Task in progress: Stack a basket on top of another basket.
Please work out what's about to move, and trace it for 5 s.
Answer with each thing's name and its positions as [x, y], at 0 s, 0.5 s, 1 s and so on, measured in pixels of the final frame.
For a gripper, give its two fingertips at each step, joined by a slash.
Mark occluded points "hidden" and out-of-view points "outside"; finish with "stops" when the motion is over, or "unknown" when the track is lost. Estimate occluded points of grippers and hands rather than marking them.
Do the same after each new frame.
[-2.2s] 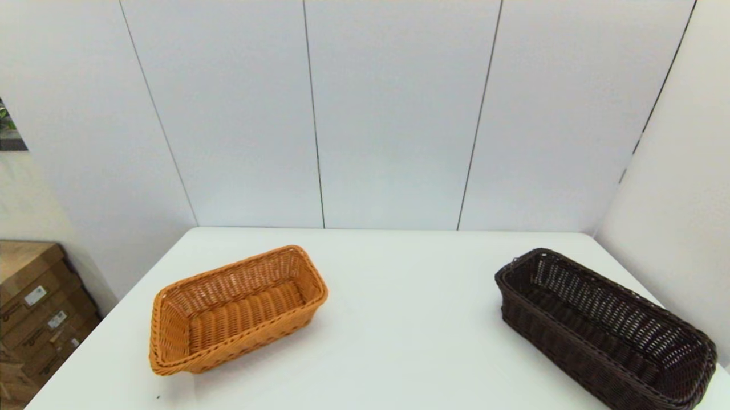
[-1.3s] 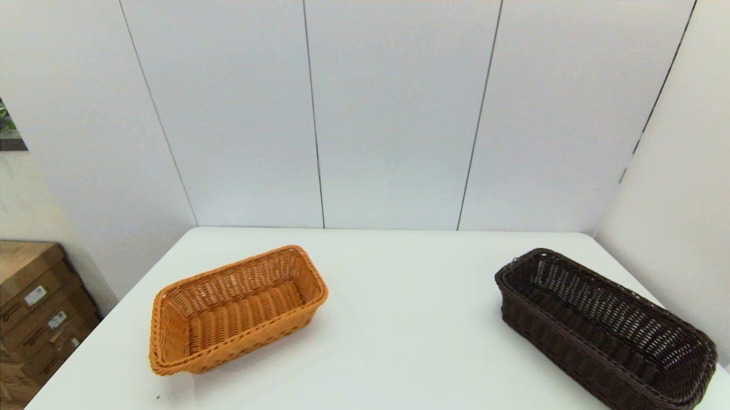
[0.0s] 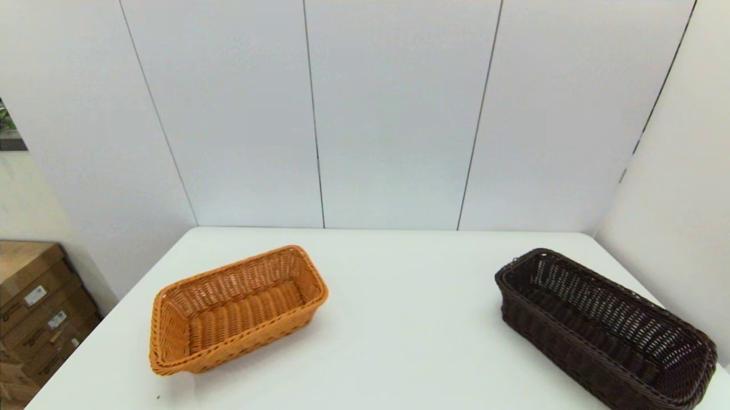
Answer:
left gripper: outside [99, 346]/[16, 344] [160, 290]/[102, 294] [185, 298]/[131, 307] [187, 313]/[136, 325] [188, 323]/[138, 335] [189, 332]/[141, 345] [196, 336]/[147, 347] [196, 337]/[151, 347] [179, 345]/[167, 347] [180, 341]/[172, 343]

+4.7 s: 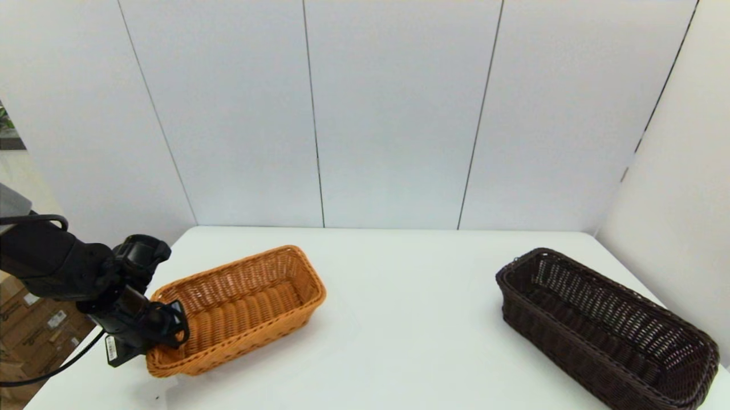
orange wicker basket: [234, 311] [238, 304] [250, 294] [285, 292] [330, 289] [363, 291] [369, 298] [370, 306] [373, 312] [375, 317] [375, 320]
left gripper: [178, 345]/[170, 347] [182, 336]/[174, 338] [195, 314]/[187, 318] [226, 306]/[218, 309] [267, 297]/[259, 299] [300, 294]/[292, 296] [308, 302]/[300, 305] [309, 310]/[301, 312] [312, 316]/[304, 318] [315, 320]/[307, 323] [314, 325]/[306, 327]

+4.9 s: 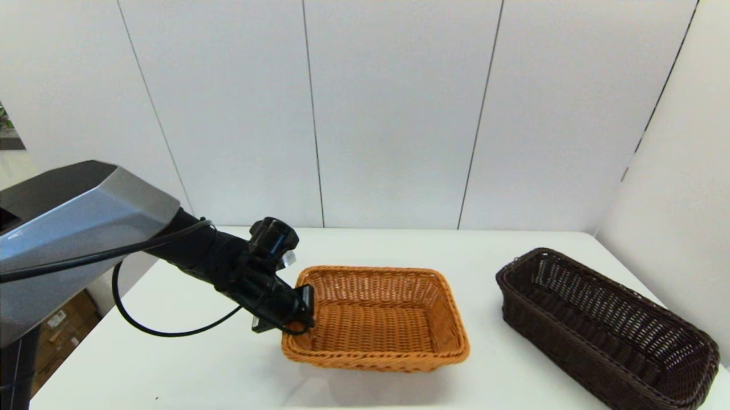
left gripper: [314, 325]/[306, 327] [313, 327]/[305, 329] [312, 328]/[304, 330] [312, 330]/[304, 332] [317, 328]/[296, 334] [325, 315]/[286, 324] [319, 285]/[268, 293] [256, 290]/[186, 290] [171, 364]/[103, 352] outside outside

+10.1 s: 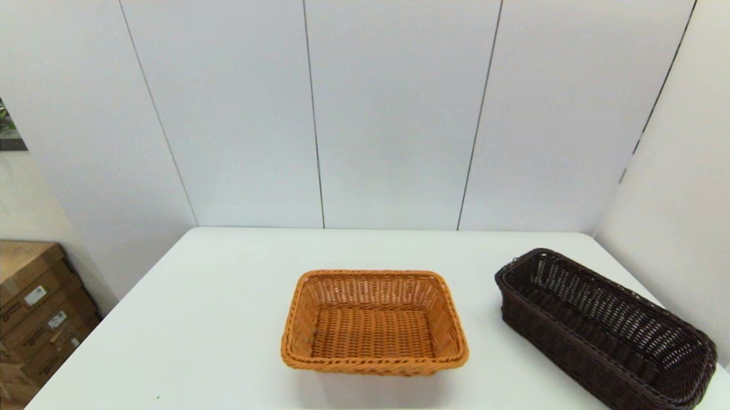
right gripper: outside outside outside outside outside [678, 307]/[729, 322] [665, 334]/[722, 346] [651, 340]/[706, 355] [640, 335]/[692, 356] [634, 345]/[683, 369] [635, 350]/[682, 374]

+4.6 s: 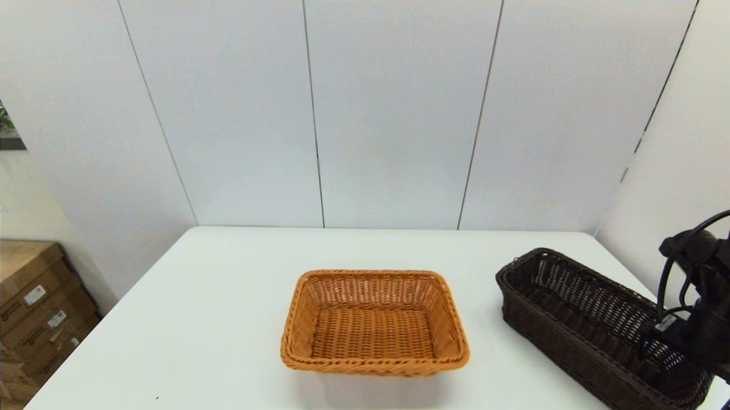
dark brown wicker basket: [603, 331] [603, 331] [603, 331] [603, 331] [603, 331] [603, 331] [603, 331] [603, 331] [598, 327] [607, 314] [617, 294]
right gripper: [633, 347]/[681, 371] [635, 351]/[683, 375] [638, 354]/[684, 379] [638, 350]/[685, 375] [640, 348]/[688, 372] [641, 353]/[688, 377] [643, 357]/[687, 378] [657, 367]/[673, 375] [660, 365]/[670, 369] [678, 347]/[687, 352] [693, 324]/[702, 329]

